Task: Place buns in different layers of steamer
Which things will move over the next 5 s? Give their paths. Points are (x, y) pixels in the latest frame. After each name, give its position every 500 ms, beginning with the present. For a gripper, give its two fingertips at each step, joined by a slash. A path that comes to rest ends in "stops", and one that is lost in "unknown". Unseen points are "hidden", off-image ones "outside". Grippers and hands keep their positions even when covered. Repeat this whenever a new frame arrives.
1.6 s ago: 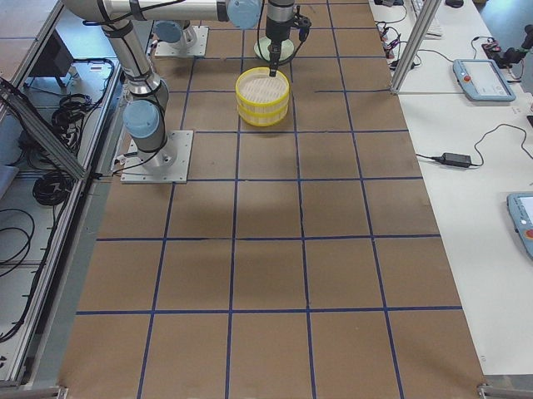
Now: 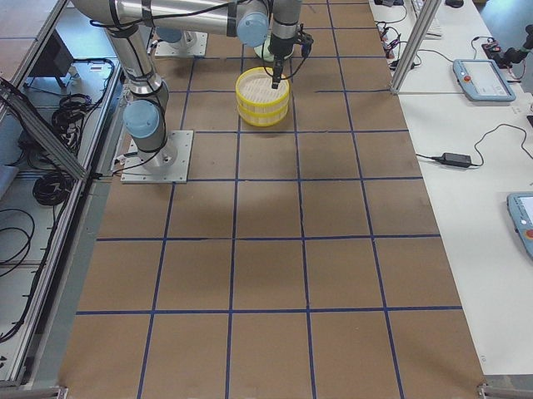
robot's left gripper: outside outside/(280, 4) outside/(282, 8) outside/(284, 10) outside/(284, 10) outside/(284, 10) (286, 1)/(284, 11) (291, 11)/(289, 22) (296, 31)/(294, 41) (293, 45)/(291, 54) (291, 45)/(287, 54)
robot's right gripper: (276, 73)/(275, 88) (275, 75)/(274, 90) (267, 89)/(265, 105) (263, 99)/(262, 112) (263, 106)/(263, 112) (264, 107)/(264, 108) (266, 99)/(266, 100) (265, 94)/(265, 95) (266, 100)/(266, 101) stops

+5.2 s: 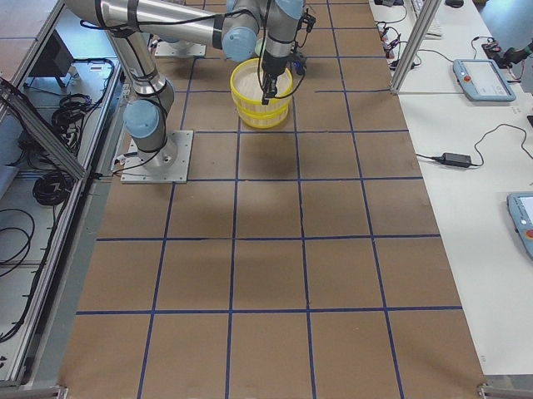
yellow steamer layer: (261, 84) (261, 85) (261, 85) (261, 85) (261, 85) (261, 85) (260, 86) (260, 91) (259, 95) (261, 93) (264, 90)
robot's left gripper: (290, 45)/(286, 54) (290, 44)/(286, 53) (289, 45)/(285, 54) (287, 47)/(284, 53) (288, 44)/(287, 45) (288, 32)/(287, 33) (276, 54)/(275, 55) (267, 73)/(267, 74) (265, 81)/(265, 86) (271, 67)/(270, 77) (282, 31)/(278, 43)
robot's right gripper: (265, 102)/(265, 104) (264, 104)/(264, 105) (264, 104)/(264, 105) (264, 104)/(264, 105) (264, 104)/(264, 105) (264, 104)/(264, 105) (264, 105)/(264, 106) (264, 113)/(264, 114) (264, 115)/(264, 117) (263, 115)/(263, 116) (263, 109)/(263, 110)

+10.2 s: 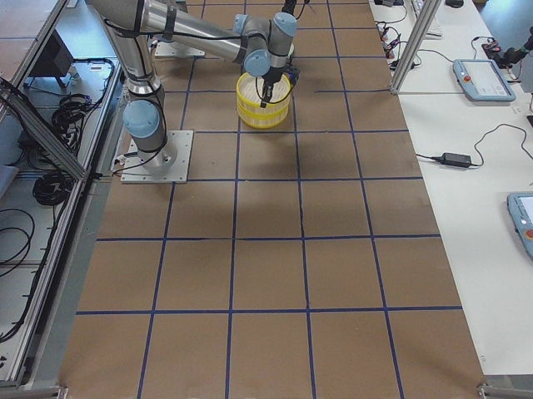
robot's left gripper: (289, 17)/(284, 28) (290, 16)/(285, 27) (290, 16)/(285, 27) (290, 16)/(285, 27) (290, 15)/(285, 27) (292, 12)/(287, 23) (292, 8)/(288, 20) (293, 3)/(288, 15) outside/(285, 7) outside/(278, 4) outside
robot's right gripper: (262, 106)/(263, 107) (262, 105)/(262, 107) (261, 106)/(261, 107) (261, 106)/(261, 107) (261, 98)/(261, 109) (273, 87)/(273, 101) (295, 70)/(291, 86) (304, 49)/(301, 65) (281, 49)/(278, 65) (278, 50)/(275, 66) (281, 55)/(278, 71)

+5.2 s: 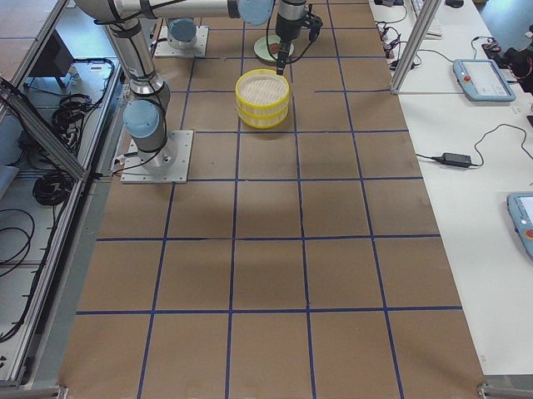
robot's left gripper: outside outside (296, 3)/(302, 10) (287, 18)/(294, 27) (275, 29)/(281, 40) (271, 35)/(276, 46) (266, 40)/(270, 50) (264, 42)/(268, 51) (266, 44)/(267, 47) (272, 36)/(272, 37) (275, 32)/(276, 33)
robot's right gripper: (283, 58)/(280, 74) (288, 59)/(285, 75) (289, 58)/(286, 74) (298, 62)/(295, 79) (295, 66)/(292, 82) (295, 68)/(293, 84) (294, 65)/(292, 81) (280, 44)/(280, 59) (273, 37)/(274, 53) (274, 38)/(278, 53) (275, 39)/(280, 54)

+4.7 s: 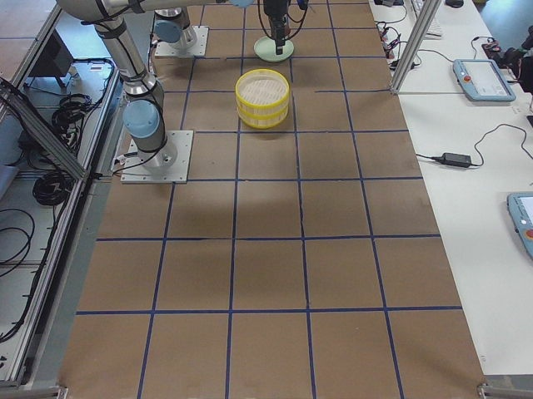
brown bun: hidden hidden (271, 77) (275, 84) (277, 89) stops
robot's left gripper: (274, 31)/(275, 32) (273, 38)/(273, 38) (265, 58)/(265, 59) (258, 67)/(265, 73) (277, 41)/(289, 48) outside/(312, 6) outside outside outside outside outside
robot's right gripper: (274, 39)/(279, 54) (277, 40)/(281, 55) (286, 48)/(287, 66) (287, 51)/(288, 70) (285, 45)/(285, 63) stops

